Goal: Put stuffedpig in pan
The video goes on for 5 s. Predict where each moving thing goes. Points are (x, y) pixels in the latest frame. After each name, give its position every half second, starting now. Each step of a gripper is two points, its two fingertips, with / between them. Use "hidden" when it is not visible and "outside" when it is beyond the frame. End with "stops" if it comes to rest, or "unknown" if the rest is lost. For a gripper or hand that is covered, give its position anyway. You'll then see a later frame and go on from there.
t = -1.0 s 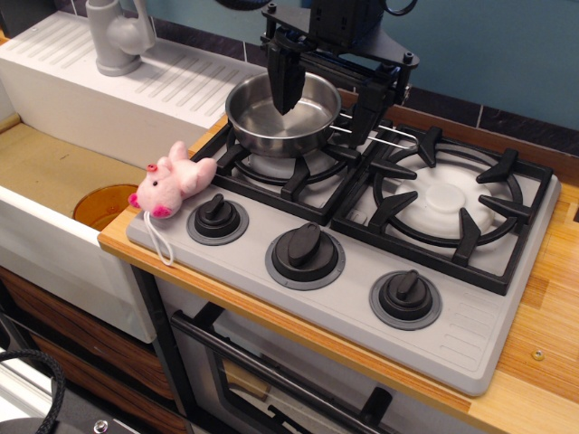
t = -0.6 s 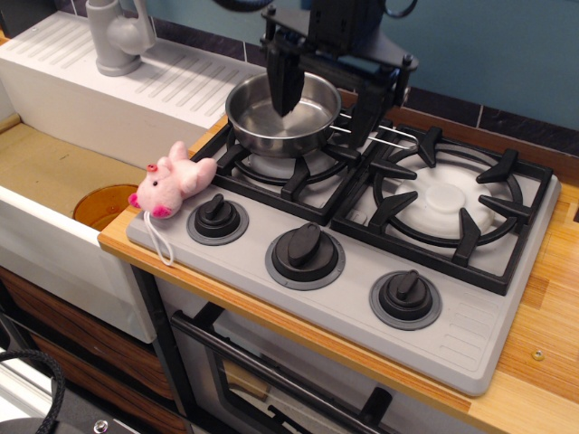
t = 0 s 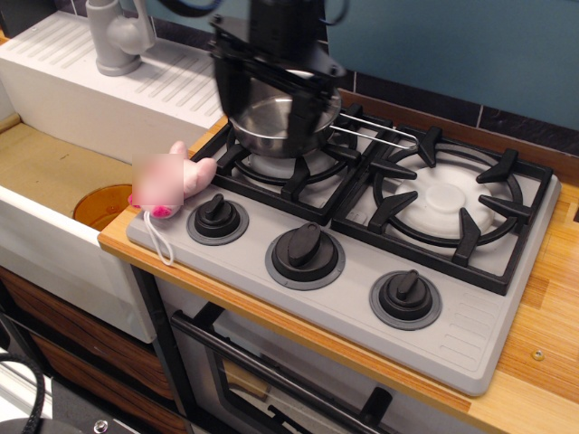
pink stuffed pig: (173, 182) (172, 182) (167, 184) (163, 187) (158, 189) (173, 138) (218, 79) (278, 66) (276, 105) (278, 109) (278, 109)
black robot gripper: (233, 116)/(293, 154) (195, 110)/(246, 147) (181, 136)/(224, 167) (168, 161)/(203, 187) (155, 187)/(181, 207) (169, 135)/(196, 156) (214, 77)/(241, 97) (274, 57)/(305, 74) (276, 48)/(328, 80) (281, 62)/(336, 93) (294, 62)/(353, 92)

